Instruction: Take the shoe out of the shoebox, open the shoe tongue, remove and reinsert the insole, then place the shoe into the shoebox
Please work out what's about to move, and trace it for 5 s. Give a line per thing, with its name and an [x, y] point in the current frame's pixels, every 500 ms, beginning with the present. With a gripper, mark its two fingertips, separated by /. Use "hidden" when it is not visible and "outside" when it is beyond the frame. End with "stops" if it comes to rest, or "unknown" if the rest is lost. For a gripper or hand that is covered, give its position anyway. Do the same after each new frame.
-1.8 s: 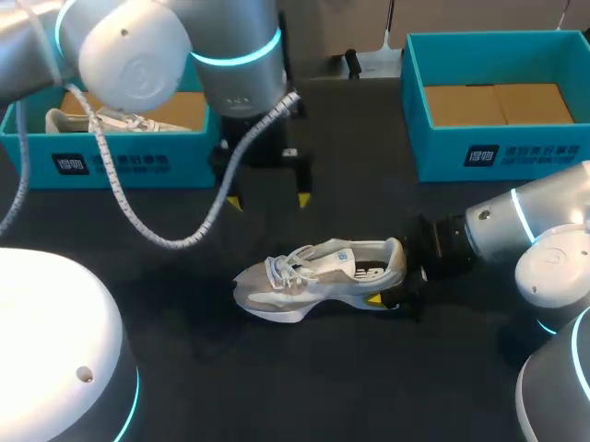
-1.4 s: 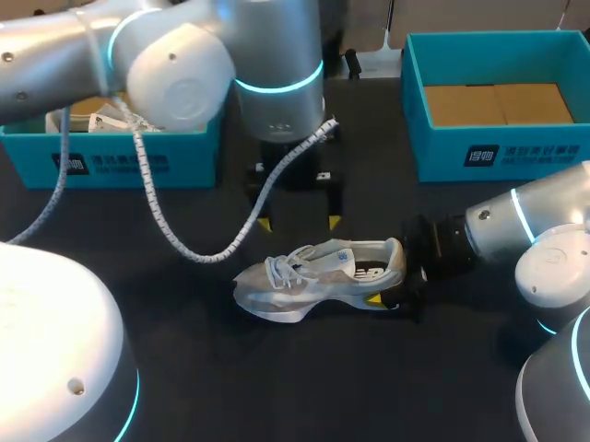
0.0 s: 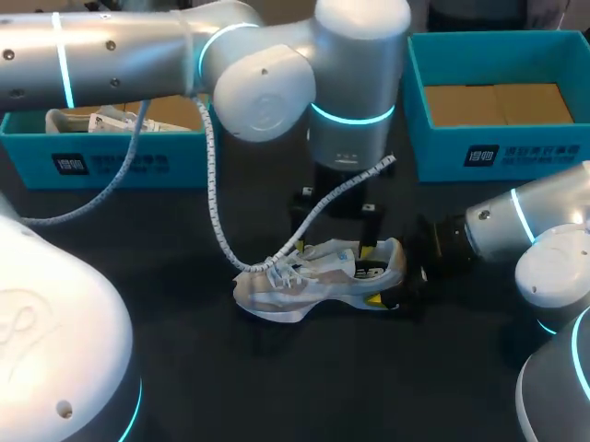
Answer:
robot's left gripper: [305, 249]/[357, 252] [305, 251]/[357, 255] [302, 252]/[354, 257] [298, 257]/[348, 260] [306, 259]/[356, 261] [318, 257]/[367, 259] [312, 261]/[358, 268] [300, 263]/[343, 276] [293, 261]/[316, 266] [288, 267]/[290, 267] [274, 271]/[280, 271]

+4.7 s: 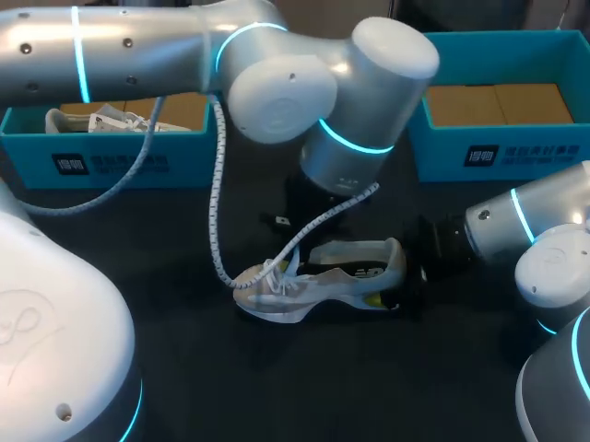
robot's left gripper: [283, 268]/[285, 269] [255, 272]/[276, 273] [223, 281]/[253, 278] [204, 292]/[242, 285] [200, 295]/[242, 286] [196, 297]/[243, 288] [191, 296]/[240, 288] [191, 276]/[243, 270] [203, 234]/[255, 242] [222, 188]/[262, 213] [266, 169]/[279, 197]

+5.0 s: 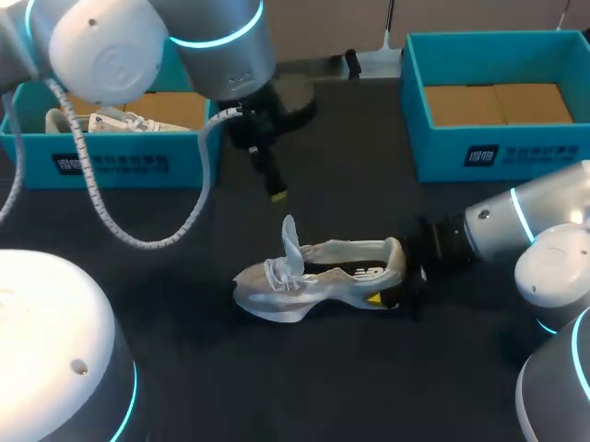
robot's left gripper: [266, 169]/[279, 197] [310, 175]/[310, 176] [309, 176]/[309, 176] [321, 194]/[321, 194] [340, 219]/[340, 219] [344, 218]/[344, 219] [357, 238]/[357, 238] [358, 262]/[358, 262] [352, 270]/[352, 271] [351, 269]/[351, 269] [345, 273]/[345, 273]

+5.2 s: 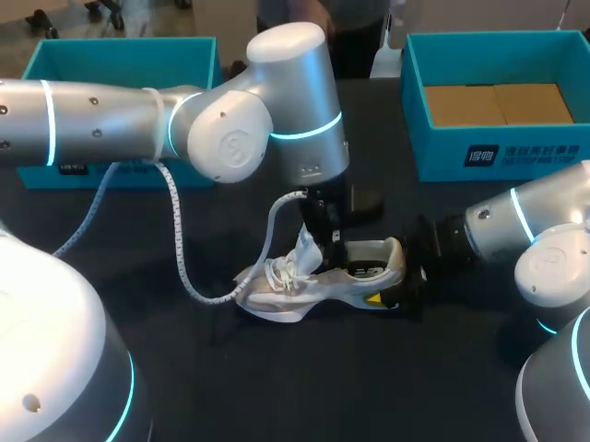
blue and black insole: [323, 280] [323, 280] [323, 280] [323, 280] [323, 280] [322, 278] [322, 272] [323, 266] [327, 261] [332, 259] [336, 260]
robot's left gripper: [343, 277]/[343, 278] [340, 287]/[340, 288] [345, 287]/[344, 295] [342, 288]/[342, 296] [340, 290]/[341, 291] [336, 284]/[336, 285] [331, 268]/[331, 269] [323, 259]/[323, 260] [330, 253]/[330, 254] [347, 251]/[347, 252] [350, 250]/[352, 267]

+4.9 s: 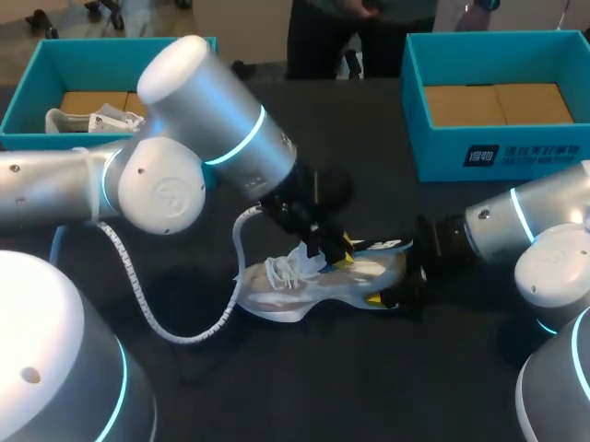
blue and black insole: [336, 260] [336, 260] [336, 260] [336, 260] [336, 260] [337, 259] [341, 253] [350, 239] [360, 226] [362, 206] [362, 185]
robot's left gripper: [349, 253]/[350, 263] [350, 239]/[354, 278] [351, 243]/[353, 275] [353, 229]/[354, 274] [354, 232]/[356, 274] [356, 232]/[360, 272] [358, 242]/[360, 260] [367, 246]/[367, 247] [377, 210]/[377, 211] [379, 181]/[379, 182] [371, 156]/[371, 158]

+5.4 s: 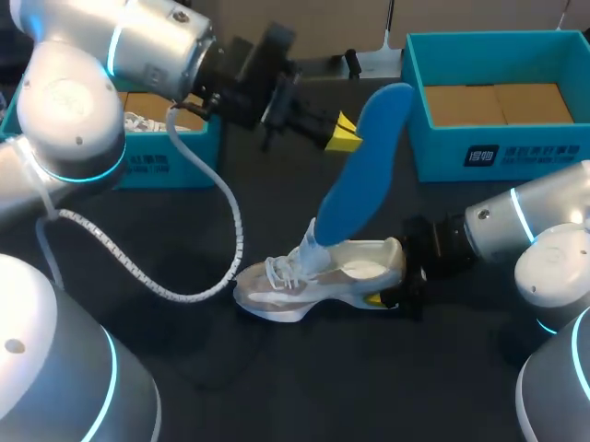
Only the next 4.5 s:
blue and black insole: [362, 168] [358, 166] [353, 164] [353, 177] [351, 168] [342, 181] [337, 186] stops
robot's left gripper: [360, 143]/[359, 144] [359, 139]/[359, 141] [343, 127]/[343, 128] [342, 123]/[341, 123] [341, 119]/[340, 119] [330, 129]/[329, 128] [326, 135]/[325, 134] stops
robot's right gripper: [366, 301]/[363, 265] [366, 300]/[363, 265] [366, 300]/[363, 265] [366, 300]/[363, 265] [365, 300]/[363, 265] [366, 300]/[363, 265] [366, 300]/[363, 265] [366, 302]/[363, 263] [370, 295]/[367, 257] [379, 295]/[375, 256]

